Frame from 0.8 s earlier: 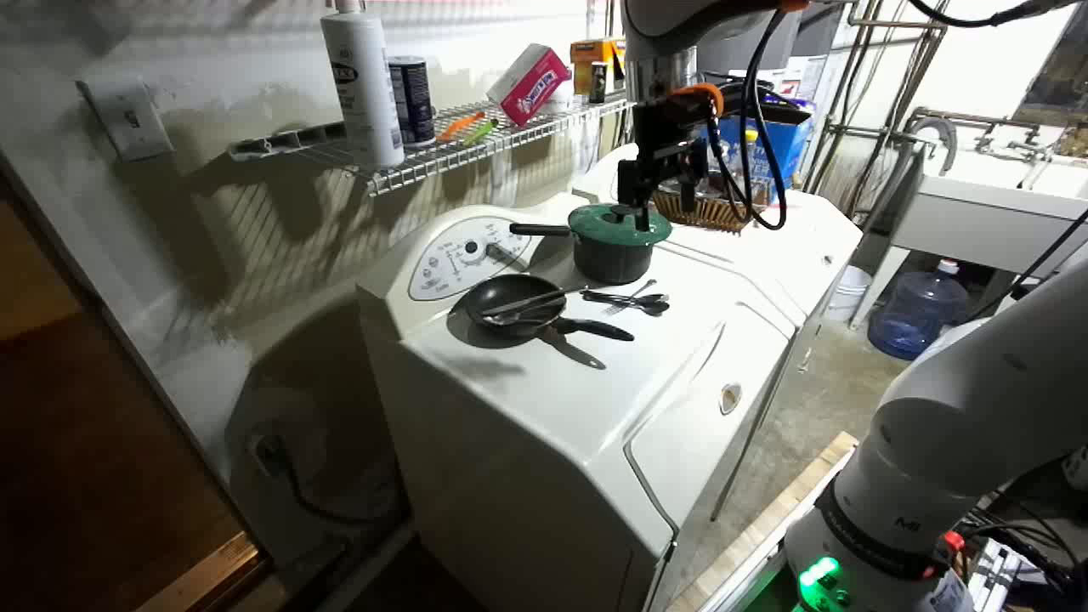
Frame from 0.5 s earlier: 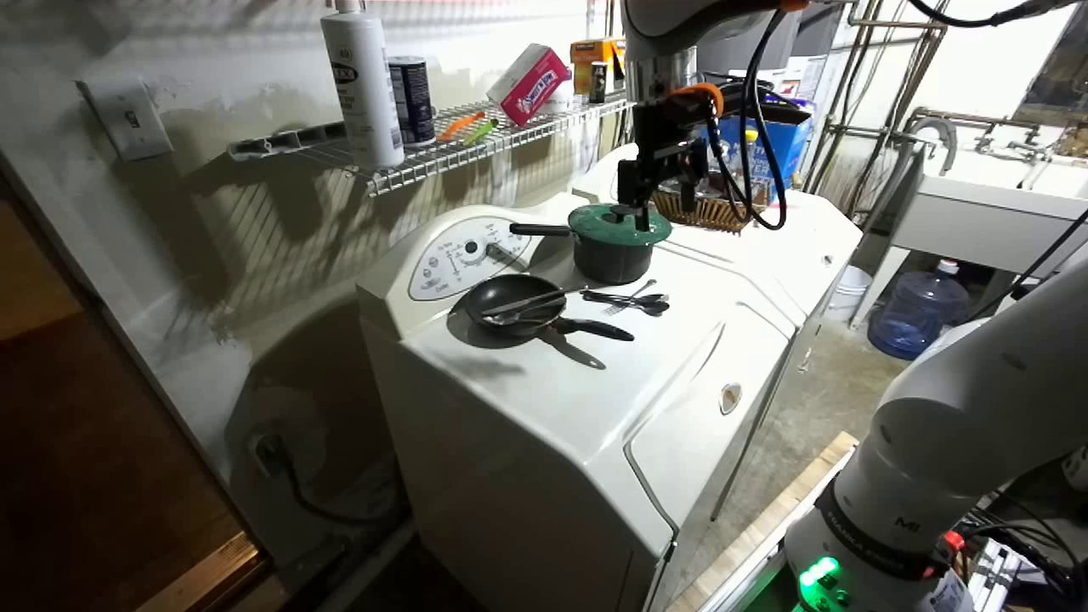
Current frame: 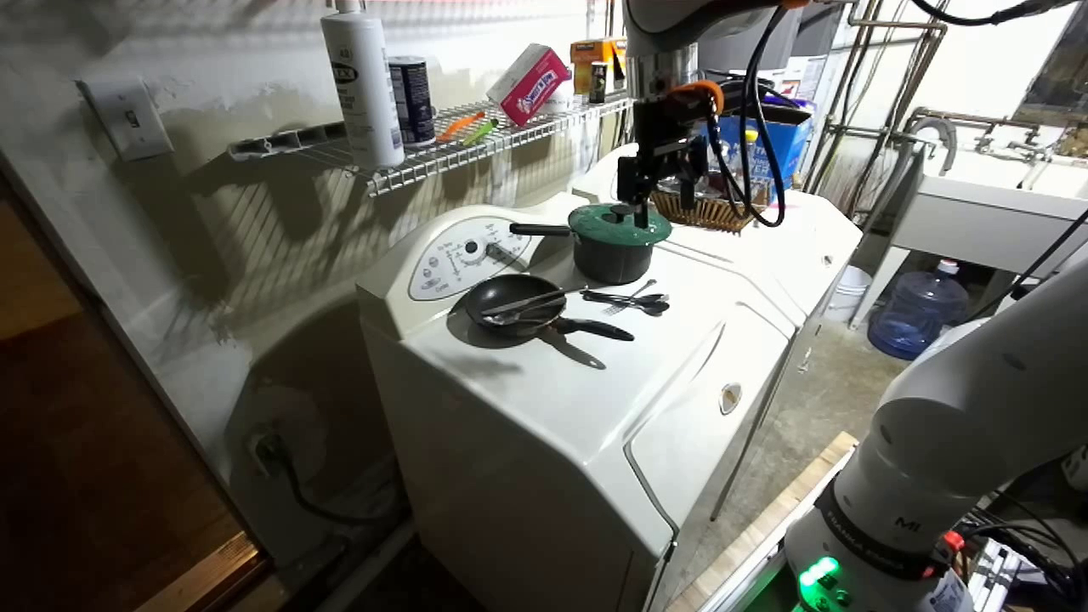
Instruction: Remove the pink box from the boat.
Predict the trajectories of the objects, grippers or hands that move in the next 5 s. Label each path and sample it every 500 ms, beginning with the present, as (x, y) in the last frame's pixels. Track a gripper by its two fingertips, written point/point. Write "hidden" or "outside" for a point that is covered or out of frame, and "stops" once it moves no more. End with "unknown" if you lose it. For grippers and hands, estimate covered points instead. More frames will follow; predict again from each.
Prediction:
pink and white box: (529, 85) (529, 85) (529, 85) (529, 85) (529, 85) (529, 85) (529, 85) (529, 85) (529, 85) (525, 79) (575, 64)
gripper: (687, 207)/(645, 224) (669, 124)/(624, 121) (650, 57)/(612, 34) (642, 53)/(605, 27) (609, 39)/(576, 4) (589, 55)/(557, 21) (573, 66)/(543, 32) (571, 75)/(542, 42) (563, 82)/(538, 54) (556, 73)/(536, 50) (590, 39)/(569, 16)

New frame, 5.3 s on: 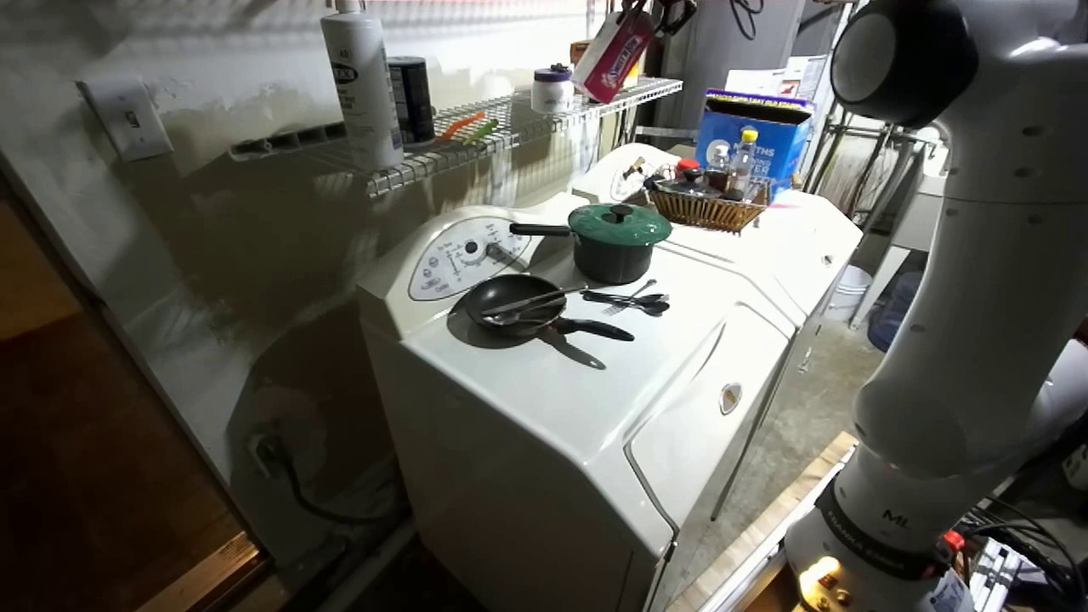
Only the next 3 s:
pink and white box: (610, 54) (674, 102) (682, 132) (686, 161) (682, 201) (677, 220) (683, 233)
gripper: (643, 43)/(620, 24) (703, 86)/(678, 75) (695, 113)/(670, 103) (707, 137)/(681, 135) (699, 180)/(673, 181) (695, 193)/(665, 195) (698, 196)/(657, 195)

